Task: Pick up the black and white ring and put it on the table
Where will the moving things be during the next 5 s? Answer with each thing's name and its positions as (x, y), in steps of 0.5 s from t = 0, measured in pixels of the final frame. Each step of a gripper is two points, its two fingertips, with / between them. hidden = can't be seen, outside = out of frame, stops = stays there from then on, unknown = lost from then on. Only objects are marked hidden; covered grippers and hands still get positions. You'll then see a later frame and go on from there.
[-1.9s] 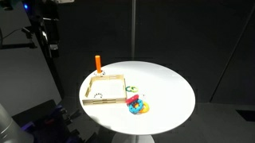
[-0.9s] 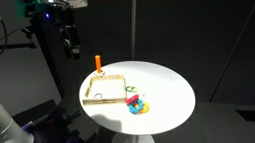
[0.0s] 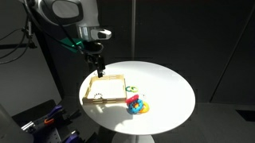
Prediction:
black and white ring: (98, 96) (98, 96) (98, 96) (98, 96) (98, 96) (98, 96) (98, 96) (98, 96) (98, 96) (99, 95) (104, 92)
gripper: (100, 77)/(91, 71) (100, 78)/(92, 72) (102, 79)/(93, 74) (101, 84)/(92, 80) (102, 89)/(93, 85) (102, 92)/(93, 88) (103, 95)/(94, 91) (103, 96)/(94, 93) (102, 96)/(95, 93) (103, 96)/(97, 93) (109, 92)/(103, 90)

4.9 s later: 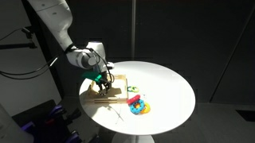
black and white ring: (103, 93) (114, 91) (124, 91) (130, 94) (130, 95) (130, 96) (130, 96) (127, 96) (125, 95) (122, 93) (119, 93)
wooden tray: (107, 90) (107, 90) (107, 90) (107, 90) (107, 90) (107, 90) (106, 90) (105, 89) (103, 88) (100, 88) (98, 87)
red ring: (134, 99) (134, 99) (134, 99) (134, 99) (134, 100) (134, 100) (132, 100) (130, 100) (127, 98) (124, 96) (121, 95)
gripper: (108, 93)/(102, 90) (119, 89)/(113, 87) (130, 91)/(124, 89) (136, 95)/(130, 92) (136, 94)/(129, 91) (137, 94)/(130, 92) (138, 97)/(130, 95) (135, 97)/(128, 95) (134, 96)/(127, 94) (131, 94)/(124, 92) (126, 93)/(120, 91)

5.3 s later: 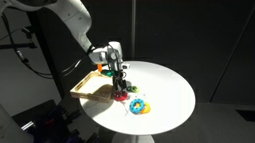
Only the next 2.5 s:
gripper: (124, 94)/(118, 91) (122, 92)/(117, 88) (119, 85)/(113, 80) (111, 79)/(104, 74) (107, 69)/(99, 65) (106, 55)/(99, 53)

